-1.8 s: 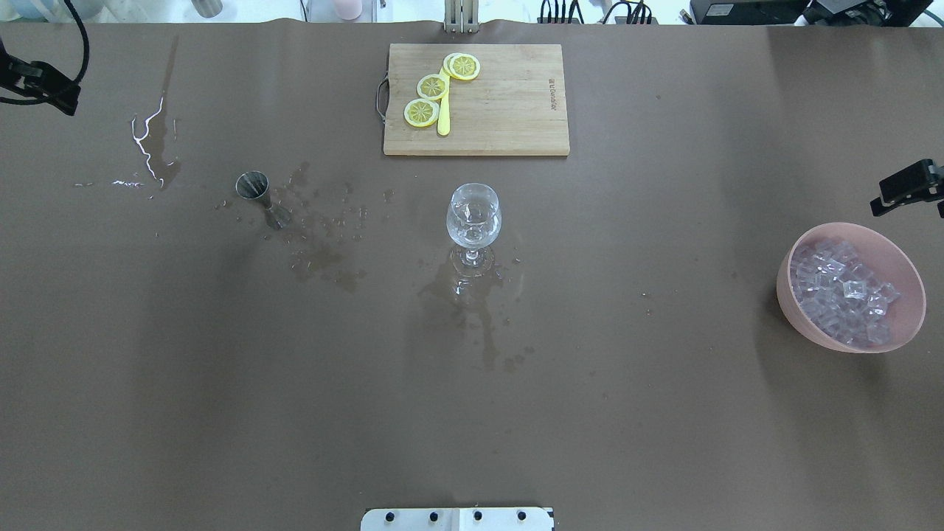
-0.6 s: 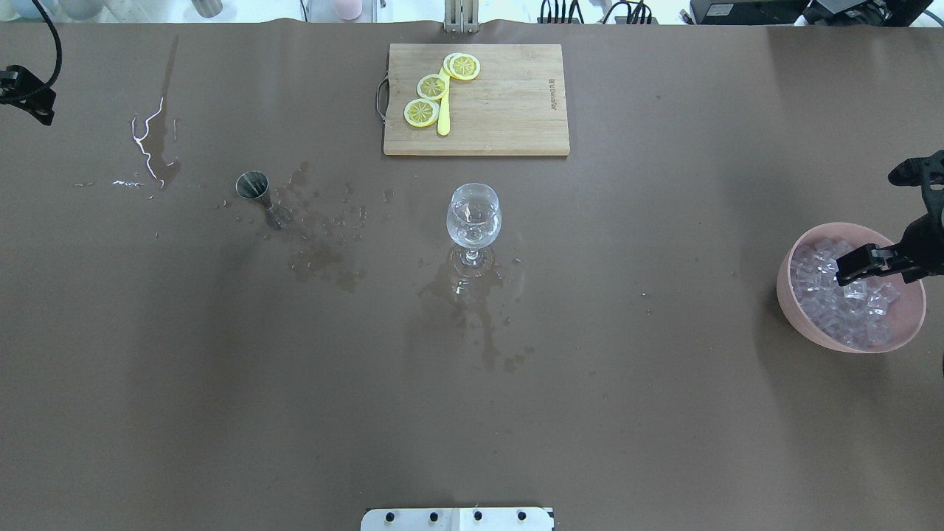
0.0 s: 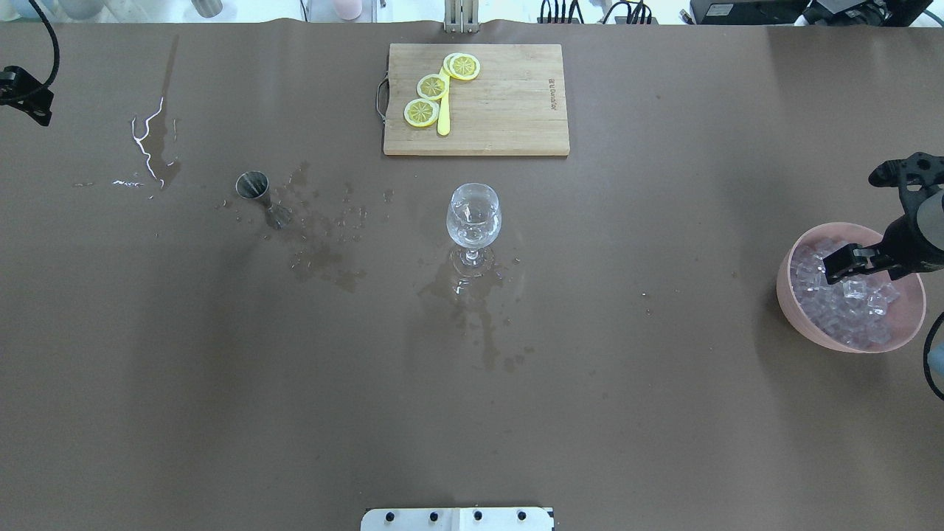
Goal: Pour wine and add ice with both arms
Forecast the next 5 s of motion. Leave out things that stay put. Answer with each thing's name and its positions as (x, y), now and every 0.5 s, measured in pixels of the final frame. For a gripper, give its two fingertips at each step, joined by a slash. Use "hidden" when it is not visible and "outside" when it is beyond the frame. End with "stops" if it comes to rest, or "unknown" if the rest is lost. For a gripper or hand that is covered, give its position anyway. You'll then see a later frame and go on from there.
clear ice cube: (839, 291) (839, 291) (839, 291) (839, 291) (839, 283) (839, 272) (834, 248) (791, 166) (704, 133) (622, 144) (545, 166)
robot's left gripper: outside/(45, 120) outside/(43, 119) outside/(40, 117) outside/(39, 114) outside/(40, 113) outside/(40, 112) outside/(28, 104) outside outside outside outside
robot's right gripper: (831, 276)/(890, 272) (830, 278)/(883, 275) (832, 281)/(877, 278) (834, 284)/(878, 281) (841, 287)/(865, 285) (837, 285)/(854, 284) (828, 242)/(844, 241) (786, 160)/(803, 160) (692, 119)/(710, 122) (586, 132)/(605, 137) (494, 158)/(511, 164)

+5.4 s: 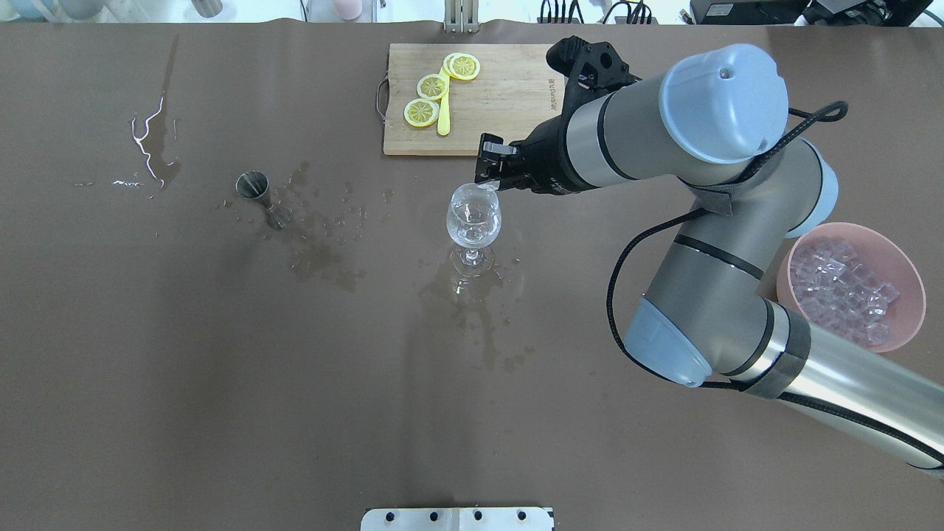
clear ice cube: (488, 183) (482, 200) (475, 224) stops
robot's right gripper: (481, 173)/(498, 179) (475, 191)/(492, 196) (462, 188)/(503, 200) (473, 166)/(532, 185) (592, 118)/(650, 138) (741, 138)/(801, 137) (902, 180)/outside outside outside outside outside

